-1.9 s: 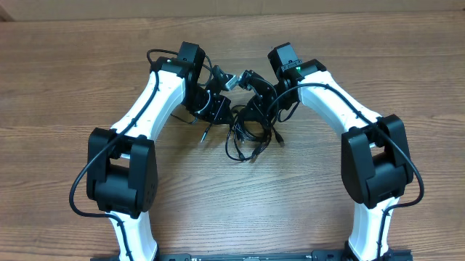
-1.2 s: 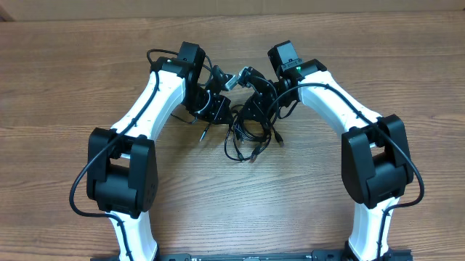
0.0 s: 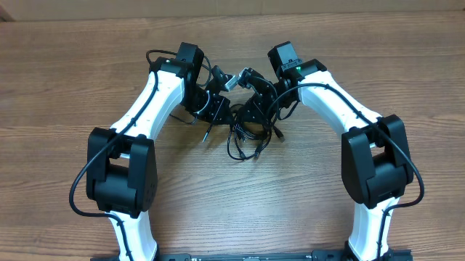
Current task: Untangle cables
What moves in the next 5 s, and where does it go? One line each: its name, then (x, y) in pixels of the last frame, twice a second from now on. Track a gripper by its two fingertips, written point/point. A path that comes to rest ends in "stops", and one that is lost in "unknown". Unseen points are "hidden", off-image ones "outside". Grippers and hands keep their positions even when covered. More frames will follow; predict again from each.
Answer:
robot's left gripper: (233, 121)/(233, 122) (235, 121)/(235, 121) (237, 121)/(237, 121) (234, 122)/(234, 122) (226, 117)/(226, 117) (212, 117)/(212, 117) (223, 120)/(223, 120) (231, 121)/(231, 121) stops
robot's right gripper: (240, 119)/(245, 111) (241, 119)/(244, 117) (241, 118)/(242, 118) (245, 123)/(245, 123) (254, 121)/(254, 121) (254, 111)/(254, 111) (240, 112)/(247, 108) (244, 117)/(250, 110) (244, 117)/(249, 112) (246, 121)/(248, 118) (249, 119)/(249, 119)

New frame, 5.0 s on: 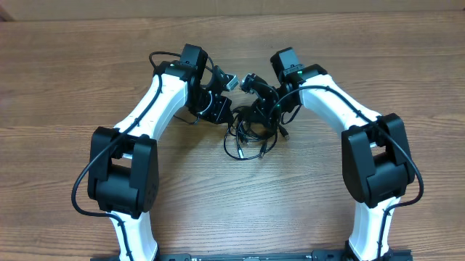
long loose black cable: (250, 133) (247, 130) (246, 129) (248, 130) (250, 132) (245, 127) (243, 126) (243, 126) (246, 127) (240, 125) (234, 122)
robot's left gripper: (231, 119)/(231, 119) (219, 116)/(219, 116) (220, 116)/(220, 116) (230, 118)/(230, 118) (231, 118)/(231, 118) (216, 116)/(217, 116) (213, 116)/(215, 116) (207, 117)/(215, 118) (212, 130)/(220, 130) (209, 129)/(209, 129) (186, 81)/(186, 81)
robot's right gripper: (249, 119)/(249, 119) (264, 114)/(264, 114) (249, 116)/(261, 109) (244, 118)/(252, 109) (248, 120)/(248, 120) (262, 122)/(262, 122) (247, 130)/(250, 129) (244, 123)/(247, 123) (252, 127)/(256, 128) stops

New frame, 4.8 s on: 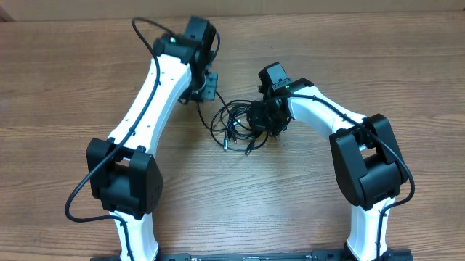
long loose black cable: (234, 123) (233, 120) (232, 118) (233, 116) (238, 117) stops
robot's left gripper: (198, 98)/(198, 98) (174, 65)/(174, 65) (191, 99)/(191, 99) (216, 110)/(220, 110) (226, 118)/(232, 119) (227, 131)/(235, 131) (225, 135)/(233, 132) (226, 135)/(232, 133) (227, 134)/(234, 131) (229, 133)/(232, 132) (229, 131)/(229, 131)
robot's right gripper: (254, 127)/(254, 127) (255, 128)/(255, 128) (246, 130)/(250, 130) (264, 114)/(275, 118) (269, 124)/(276, 126) stops

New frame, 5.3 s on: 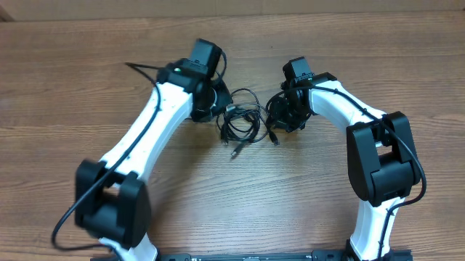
long loose black cable: (242, 114) (231, 109) (236, 111) (239, 113) (239, 113) (240, 113) (240, 112) (237, 107) (222, 100) (209, 86) (192, 83)
coiled black cable: (240, 126) (241, 127) (241, 127) (241, 126) (241, 126) (240, 125) (240, 124) (239, 122) (240, 120) (248, 121) (246, 117)
robot's left gripper: (220, 108)/(220, 108) (194, 83)/(194, 83) (198, 125)/(209, 120) (218, 137)/(229, 133) (217, 134)/(229, 130) (220, 130)/(226, 128) (221, 127)/(222, 127) (214, 111)/(214, 111) (191, 81)/(191, 81) (161, 55)/(161, 55) (117, 39)/(117, 39)
robot's right gripper: (269, 124)/(275, 126) (269, 124)/(275, 126) (260, 120)/(271, 125) (258, 121)/(267, 124) (262, 124)/(262, 124) stops

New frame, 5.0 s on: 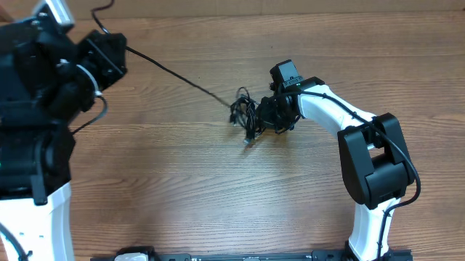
long loose black cable: (192, 83) (178, 72) (178, 67) (173, 72) (174, 95) (191, 112) (212, 127) (225, 137) (227, 139) (229, 140) (231, 141)
coiled black cable: (246, 117) (246, 118) (244, 120) (238, 125) (231, 137) (230, 140) (230, 140) (228, 141) (223, 143) (219, 145) (218, 145)
robot's left gripper: (117, 39)/(117, 39) (52, 1)/(52, 1) outside outside (100, 51)/(100, 51) (152, 89)/(152, 89) (191, 106)/(191, 106) (208, 115)/(208, 115) (210, 119)/(218, 117) (211, 126)/(220, 123) (209, 128)/(220, 123)
robot's right gripper: (262, 124)/(263, 124) (261, 124)/(262, 124) (259, 124)/(261, 125) (257, 123)/(265, 126) (247, 117)/(265, 124) (244, 129)/(265, 132) (247, 127)/(270, 130) (237, 131)/(259, 132) (227, 134)/(245, 135) stops

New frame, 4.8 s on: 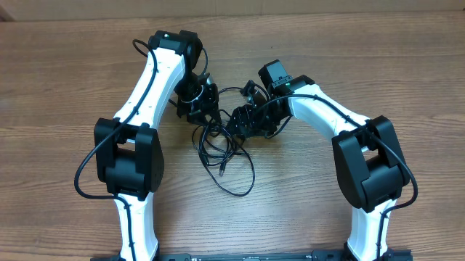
long loose black cable: (230, 141) (232, 142) (234, 143) (227, 117) (204, 111) (225, 88) (262, 102) (285, 127) stops
robot's left gripper: (209, 126)/(221, 122) (213, 131)/(222, 126) (226, 125)/(226, 125) (212, 99)/(212, 99) (193, 88)/(193, 88) (210, 65)/(210, 65) (269, 88)/(269, 88) (247, 109)/(280, 103) (197, 108)/(231, 103) (186, 114)/(219, 116) (195, 124)/(226, 126)
robot's right gripper: (227, 133)/(244, 134) (227, 133)/(244, 134) (229, 133)/(246, 133) (240, 126)/(260, 129) (244, 125)/(264, 128) (273, 113)/(294, 123) (308, 109)/(331, 125) (307, 109)/(331, 125) (306, 109)/(331, 125) (295, 102)/(322, 114) (269, 112)/(296, 121)

